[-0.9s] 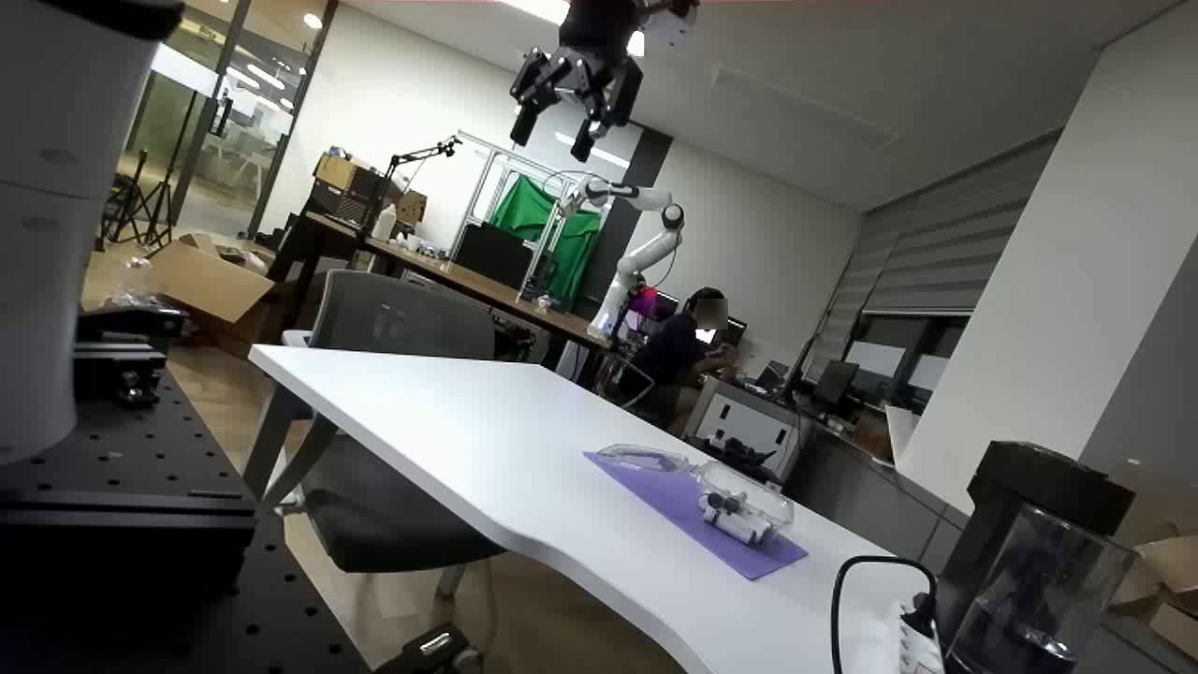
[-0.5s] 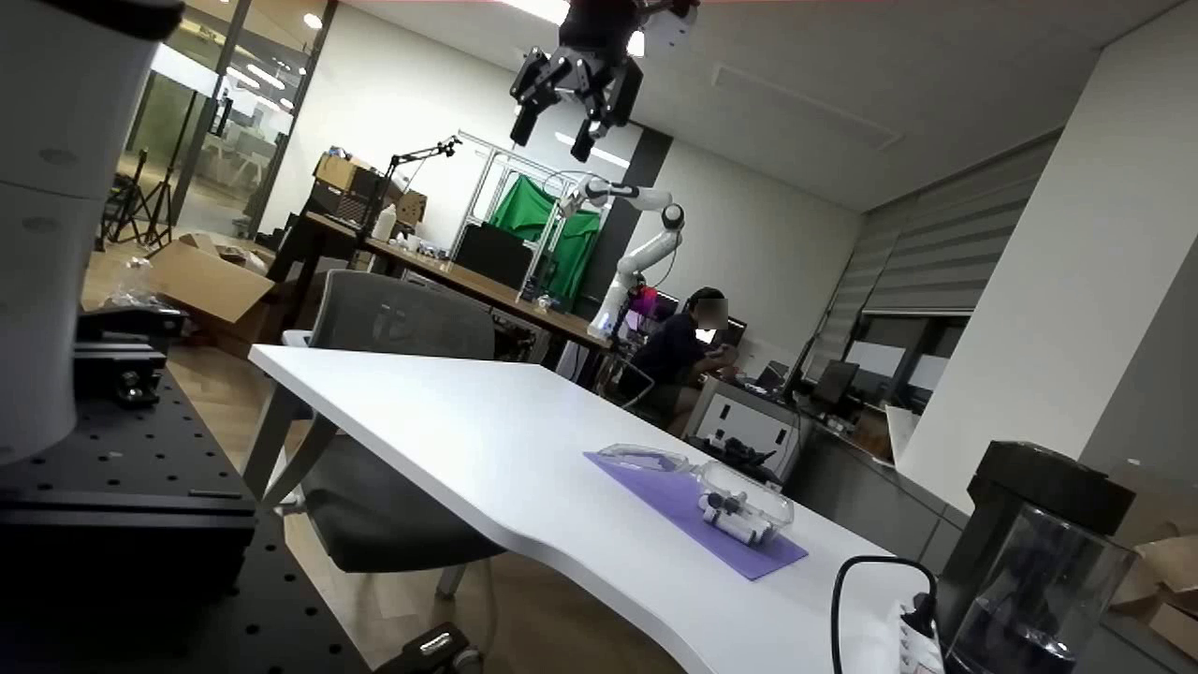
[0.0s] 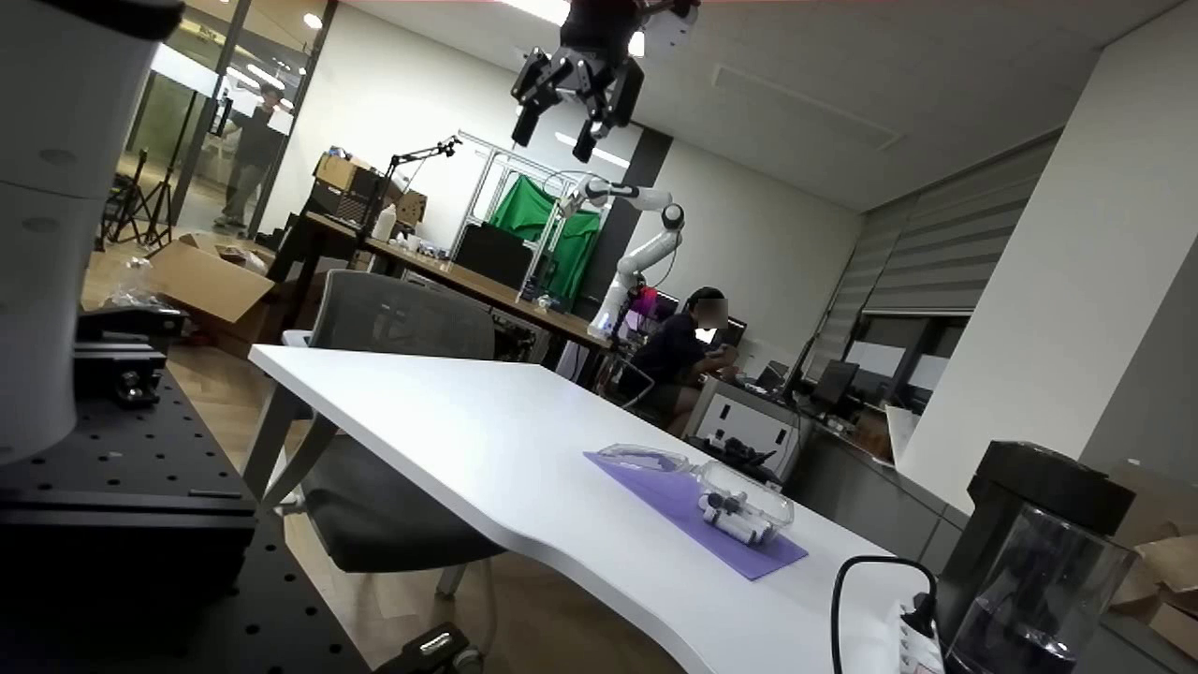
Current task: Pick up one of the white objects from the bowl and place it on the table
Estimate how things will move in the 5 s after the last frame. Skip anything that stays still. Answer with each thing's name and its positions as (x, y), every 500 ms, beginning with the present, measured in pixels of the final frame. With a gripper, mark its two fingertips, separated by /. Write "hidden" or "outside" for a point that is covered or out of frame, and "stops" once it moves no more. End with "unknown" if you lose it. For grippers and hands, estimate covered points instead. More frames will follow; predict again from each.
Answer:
black two-finger gripper: (518, 144)/(580, 159) (632, 204)/(712, 215) (699, 251)/(777, 268) (723, 269)/(793, 294) (723, 266)/(792, 292) (730, 301)/(799, 329) (733, 363)/(799, 391) (728, 427)/(791, 455) (724, 461)/(785, 488) (728, 480)/(787, 505) (729, 489)/(787, 514)

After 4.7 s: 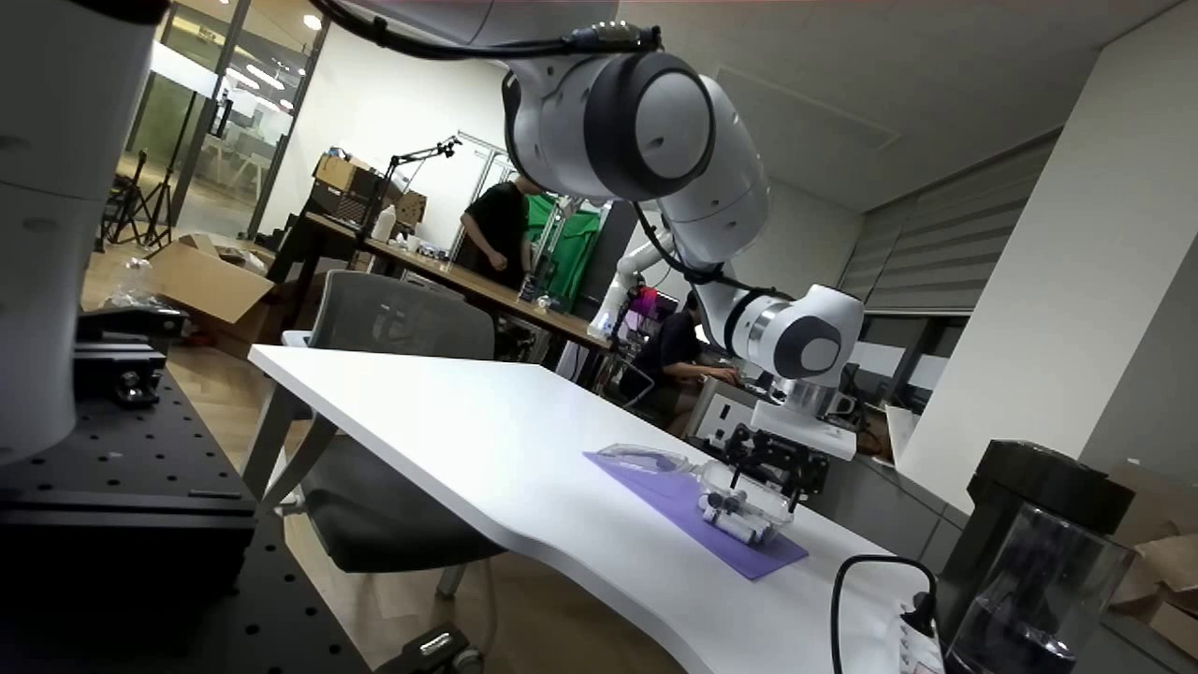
small white cylinder with dark end: (737, 505) (737, 505) (737, 505) (737, 505) (737, 505) (746, 507) (757, 450) (716, 405) (624, 395) (568, 405) (556, 408)
black two-finger gripper: (730, 489)/(788, 513) (728, 490)/(786, 515) (727, 492)/(783, 516) (728, 497)/(776, 518) (732, 504)/(766, 520) (735, 504)/(757, 513) (747, 448)/(768, 456) (705, 403)/(725, 410) (615, 393)/(633, 400) (559, 401)/(576, 410) (540, 392)/(565, 408)

